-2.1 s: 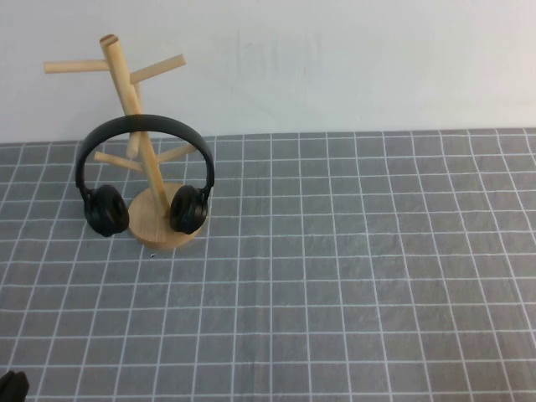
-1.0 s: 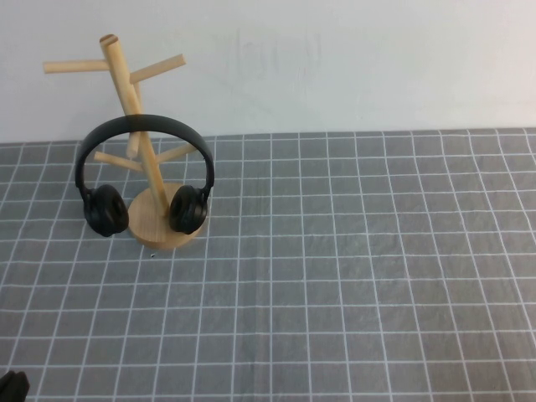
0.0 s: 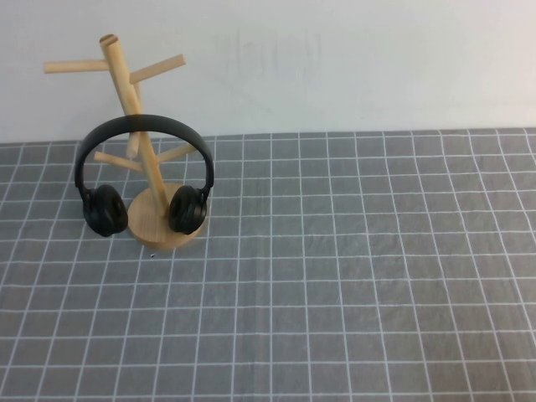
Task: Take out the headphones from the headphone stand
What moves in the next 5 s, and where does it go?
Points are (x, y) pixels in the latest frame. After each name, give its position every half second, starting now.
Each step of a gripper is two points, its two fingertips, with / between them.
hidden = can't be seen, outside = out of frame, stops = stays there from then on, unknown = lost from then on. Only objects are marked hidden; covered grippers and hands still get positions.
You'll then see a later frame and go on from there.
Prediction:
robot's left gripper: outside outside outside outside outside outside outside (3, 207)/(3, 207) (34, 172)/(74, 190) (79, 169)/(112, 193) (63, 143)/(99, 163)

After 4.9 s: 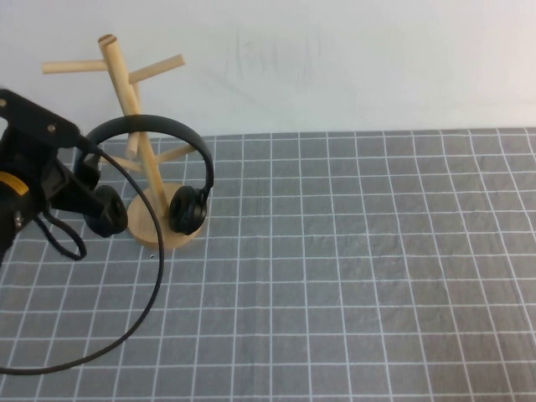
black headphones: (144, 176) (142, 176) (139, 177) (142, 162) (135, 200) (133, 240) (150, 285) (176, 305) (187, 306) (197, 306) (201, 307)
robot's left gripper: (61, 142)/(97, 161) (62, 138)/(96, 151) (80, 149)/(88, 152) (73, 131)/(78, 132) (57, 119)/(63, 121) (51, 209)/(57, 211) (63, 243)/(68, 245) (105, 290)/(110, 290) (121, 287)/(136, 287) (109, 249)/(128, 249) (13, 190)/(14, 190)

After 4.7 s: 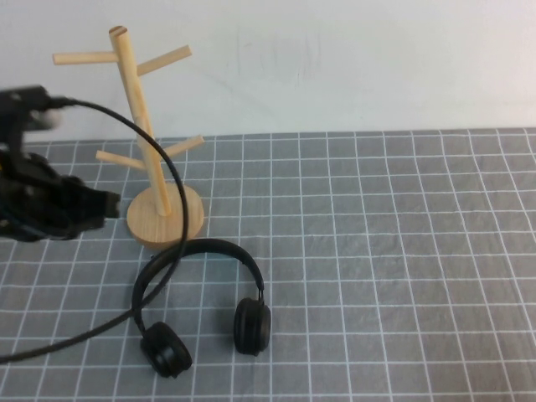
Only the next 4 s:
robot's left gripper: (92, 212)/(95, 212) outside outside outside outside (12, 361)/(12, 361) (12, 390)/(12, 390) (11, 391)/(11, 391) outside

